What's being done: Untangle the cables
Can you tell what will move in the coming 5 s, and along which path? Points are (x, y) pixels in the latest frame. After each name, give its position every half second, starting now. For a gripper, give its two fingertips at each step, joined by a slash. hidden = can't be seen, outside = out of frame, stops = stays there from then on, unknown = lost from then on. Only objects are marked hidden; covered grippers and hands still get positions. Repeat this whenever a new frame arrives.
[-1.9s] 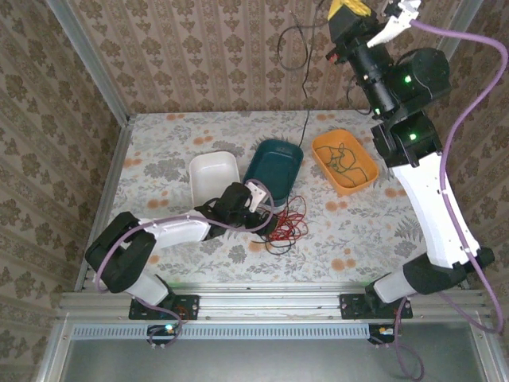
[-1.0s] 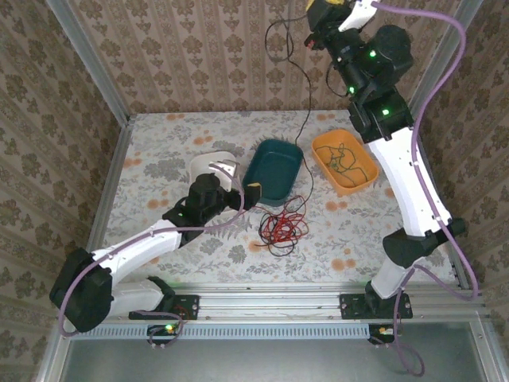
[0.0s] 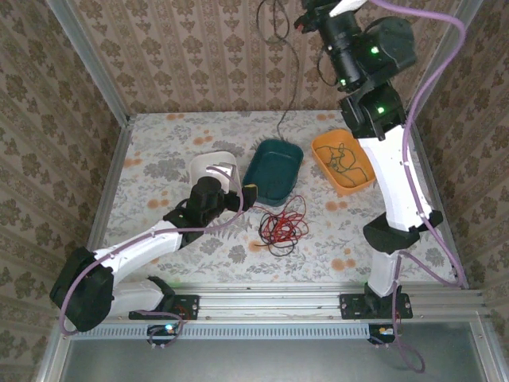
black cable: (281, 60) (261, 70) (264, 76) (269, 127) (269, 163) (271, 174) stops
robot's left gripper: (225, 180)/(252, 186) (224, 183)/(251, 189) (224, 183)/(250, 190) (222, 183)/(249, 189) (214, 182)/(242, 187) (213, 183)/(241, 187) (227, 190)/(253, 199) (254, 208)/(273, 223) (253, 206)/(270, 215) (254, 210)/(266, 216) (260, 215)/(268, 219)
robot's right gripper: outside (273, 8)/(274, 8) outside (274, 64)/(275, 64) (277, 122)/(278, 122) (282, 147)/(282, 147) (285, 148)/(300, 148) (305, 174)/(319, 175) (307, 201)/(319, 201) stops

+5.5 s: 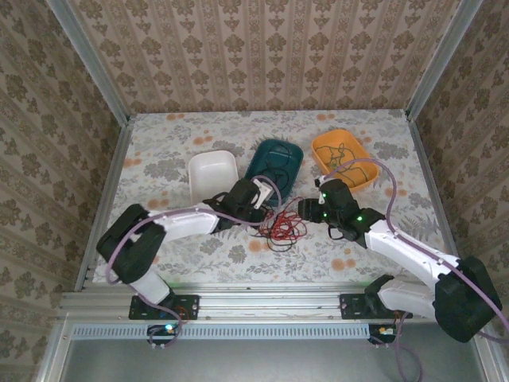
black cable: (274, 226) (268, 198) (262, 170) (266, 158) (272, 163) (271, 173) stops
black cable: (278, 234) (273, 230) (268, 227) stops
robot's left gripper: (264, 211)/(264, 211) (270, 197)/(271, 197) (262, 161)/(262, 161) (256, 115)/(256, 115) (264, 131)/(264, 131) (261, 150)/(281, 156) (254, 183)/(276, 194) (255, 212)/(268, 218) (251, 223)/(260, 228) (252, 227)/(259, 231) (256, 229)/(257, 230)
robot's right gripper: (301, 206)/(315, 206) (277, 225)/(290, 222) (289, 220)/(302, 220) (303, 211)/(317, 212) (315, 203)/(330, 205) (315, 205)/(330, 206) (310, 208)/(325, 209) stops

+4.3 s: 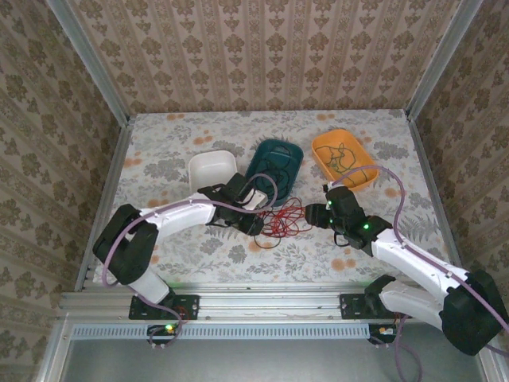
black cable: (266, 225) (266, 225) (266, 221) (263, 220) (259, 224) (260, 225) (265, 222) (270, 220) (310, 176) (381, 172) (391, 171)
red cable: (281, 223) (281, 223) (282, 221) (281, 222) (278, 225) (279, 227) (283, 230) (287, 233) (287, 235) (286, 240) (285, 241)
robot's left gripper: (251, 224)/(259, 229) (253, 229)/(258, 232) (258, 224)/(258, 224) (262, 208)/(263, 208) (264, 195)/(264, 195) (256, 215)/(256, 215) (257, 216)/(262, 220) (264, 221)/(268, 224) (261, 220)/(270, 226) (258, 219)/(271, 227) (261, 208)/(275, 218)
robot's right gripper: (309, 210)/(324, 210) (309, 210)/(324, 210) (301, 217)/(315, 216) (288, 216)/(301, 214) (294, 216)/(308, 215) (272, 229)/(283, 224) (273, 221)/(273, 221) (293, 193)/(294, 193) (347, 140)/(348, 140) (406, 117)/(407, 117) (410, 93)/(411, 93)

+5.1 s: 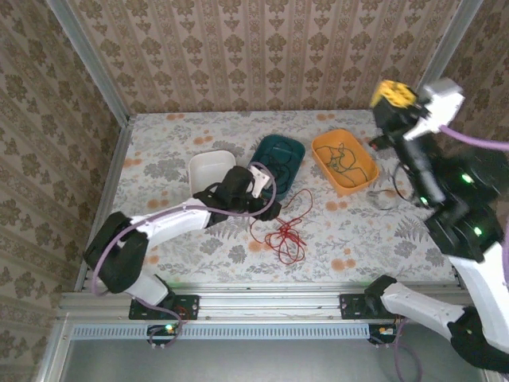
black cable: (390, 171) (295, 155) (271, 156) (272, 163) stops
red cable: (285, 216) (285, 216) (285, 216) (285, 216) (285, 216) (285, 216) (285, 216) (285, 216) (285, 216) (285, 216) (291, 208)
robot's left gripper: (261, 196)/(278, 206) (214, 171)/(241, 174) (201, 181)/(228, 182) (202, 182)/(229, 183) (210, 187)/(237, 190) (212, 188)/(239, 190) (214, 185)/(241, 188) (214, 185)/(241, 188) (221, 186)/(247, 192) (260, 204)/(279, 219) (270, 210)/(287, 227)
robot's right gripper: (380, 83)/(382, 83) (295, 84)/(296, 84) (283, 113)/(284, 113) (275, 151)/(275, 151) (256, 169)/(257, 169) (263, 160)/(263, 160) (265, 148)/(275, 149) (270, 157)/(280, 158) (275, 157)/(285, 157) (300, 174)/(311, 176) (309, 200)/(318, 201)

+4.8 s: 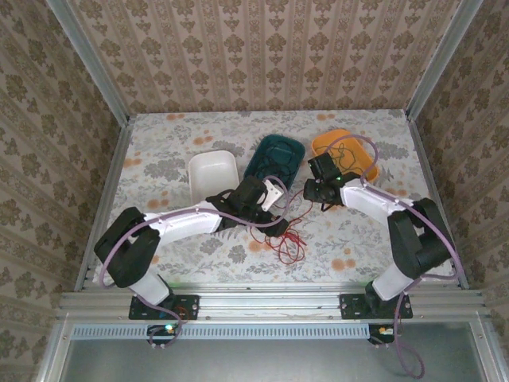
red cable: (285, 216) (301, 196) (317, 176) (335, 154) (348, 145) (323, 142) (252, 140) (226, 162) (217, 180) stops
red cable: (285, 241) (286, 239) (287, 237) (288, 231) (286, 228) (283, 224) stops
robot's left gripper: (267, 209)/(285, 224) (273, 216)/(289, 233) (271, 220)/(287, 236) (269, 217)/(286, 234) (268, 216)/(285, 233) (260, 171)/(284, 185) (155, 188)/(185, 175) (149, 198)/(179, 184) (148, 199)/(177, 184) (154, 198)/(184, 185) (159, 197)/(188, 185)
robot's right gripper: (309, 192)/(320, 194) (314, 204)/(315, 204) (342, 164)/(343, 164) (375, 129)/(376, 129) (396, 109)/(397, 109) (358, 108)/(359, 108) (269, 108)/(270, 108) (233, 120)/(233, 120) (227, 163)/(228, 163) (221, 173)/(221, 173) (216, 186)/(224, 184)

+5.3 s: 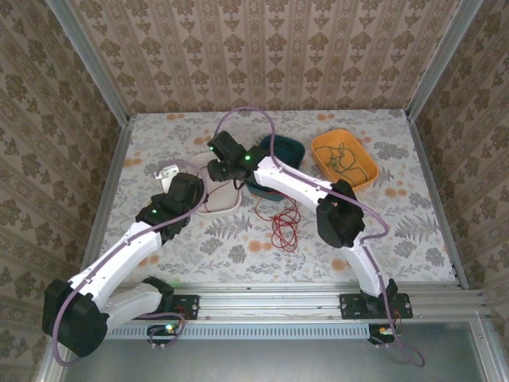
red cable: (282, 223) (282, 223) (282, 223) (282, 223) (282, 223) (282, 223) (282, 223) (282, 223) (282, 223) (282, 223) (285, 204)
robot's left gripper: (166, 195)/(195, 185) (219, 186)/(242, 188) (235, 185)/(249, 188) (239, 189)/(245, 190) (243, 187)/(243, 188) (219, 180)/(219, 180) (219, 183)/(223, 183) (233, 169)/(255, 175) (255, 198)/(271, 209) (266, 204)/(266, 204) (271, 166)/(271, 166)
robot's right gripper: (215, 171)/(225, 168) (255, 169)/(265, 169) (280, 180)/(289, 181) (285, 179)/(294, 181) (287, 182)/(296, 184) (287, 182)/(296, 184) (287, 180)/(296, 182) (295, 187)/(305, 189) (307, 186)/(317, 189) (309, 188)/(319, 191) (318, 186)/(328, 189)

